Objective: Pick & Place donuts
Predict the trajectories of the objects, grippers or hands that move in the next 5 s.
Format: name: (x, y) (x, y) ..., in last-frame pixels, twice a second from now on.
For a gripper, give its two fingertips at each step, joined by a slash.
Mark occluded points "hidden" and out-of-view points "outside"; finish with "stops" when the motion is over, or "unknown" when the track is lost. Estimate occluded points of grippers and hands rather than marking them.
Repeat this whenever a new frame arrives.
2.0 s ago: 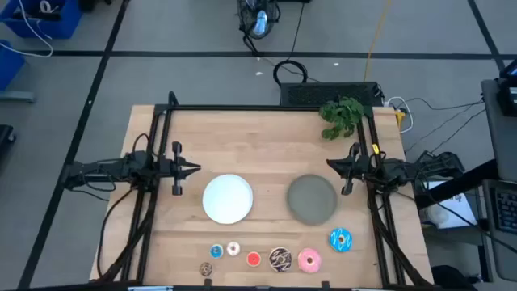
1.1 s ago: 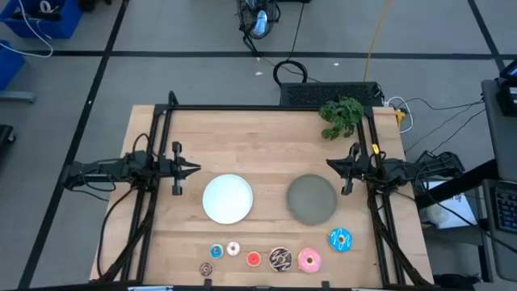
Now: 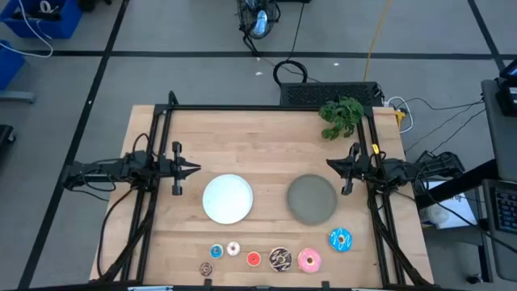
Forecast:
robot's left gripper: (202, 166)/(202, 168) (202, 166)/(202, 168) (202, 166)/(202, 168) (202, 166)/(202, 168) (202, 166)/(202, 168) (202, 166)/(202, 168) (198, 162)/(198, 164) (199, 162)/(199, 163) (211, 188)/(211, 191) (225, 211)/(226, 226) (230, 237)/(228, 253)

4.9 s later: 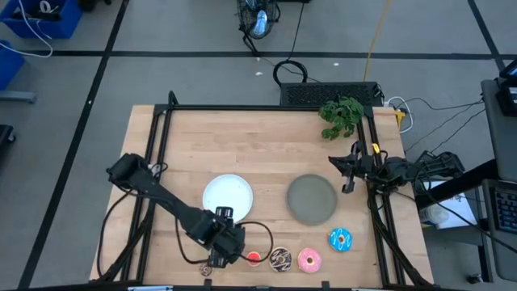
robot's left gripper: (231, 233)/(229, 249) (236, 243)/(237, 260) (246, 243)/(242, 262) (239, 240)/(236, 258) (238, 240)/(234, 258) (237, 242)/(233, 258) (238, 246)/(235, 254) (239, 236)/(239, 241) (239, 196)/(238, 202) (228, 190)/(228, 195) (233, 188)/(233, 193)

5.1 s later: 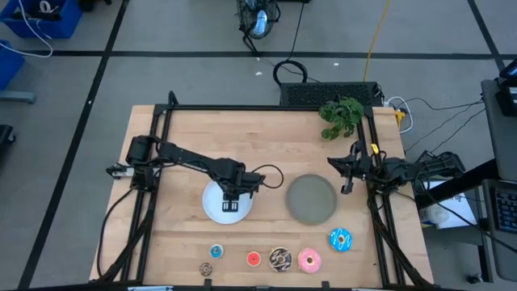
robot's left gripper: (233, 189)/(233, 195) (233, 182)/(233, 198) (229, 177)/(229, 194) (209, 209)/(209, 214) (212, 244)/(212, 245) (218, 242)/(219, 259) (222, 243)/(221, 263) (218, 241)/(217, 260) (218, 244)/(216, 263) (219, 243)/(217, 261) (217, 248)/(216, 257)

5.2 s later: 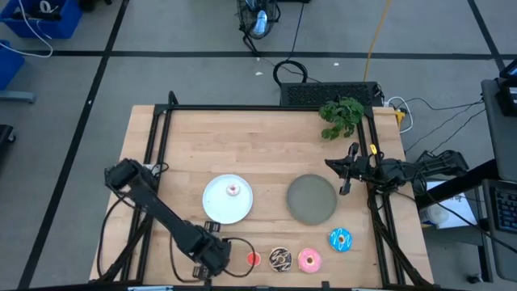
robot's left gripper: (215, 249)/(214, 255) (211, 215)/(211, 219) (210, 199)/(211, 202) (213, 193)/(214, 196) (222, 187)/(222, 190) (218, 197)/(218, 200) (220, 197)/(221, 202) (219, 192)/(219, 208) (216, 189)/(216, 207) (212, 219)/(210, 231) (211, 258)/(211, 258)

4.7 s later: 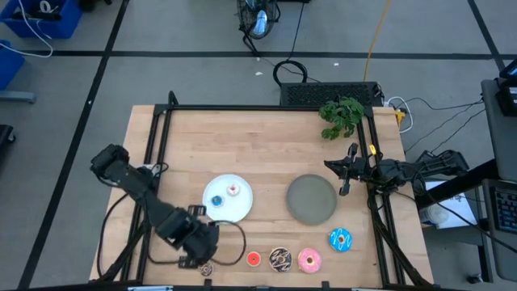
robot's left gripper: (204, 236)/(203, 242) (218, 252)/(218, 253) (216, 263)/(212, 279) (215, 260)/(208, 282) (212, 260)/(206, 282) (212, 258)/(206, 280) (212, 258)/(205, 279) (213, 258)/(205, 279) (212, 260)/(204, 280) (213, 264)/(207, 278) (219, 261)/(217, 266)

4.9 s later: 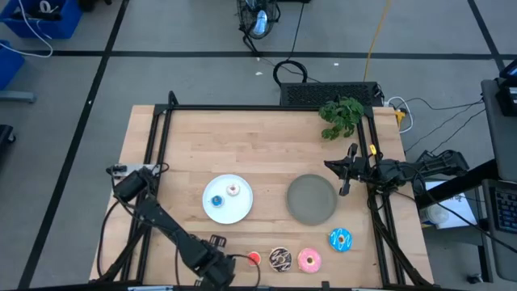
robot's left gripper: (217, 265)/(215, 271) (232, 225)/(231, 228) (232, 207)/(231, 210) (234, 199)/(231, 213) (251, 202)/(249, 220) (251, 229)/(249, 237) (261, 252)/(261, 252) (263, 261)/(258, 271) (263, 254)/(253, 272) (260, 255)/(252, 269) (252, 250)/(250, 255)

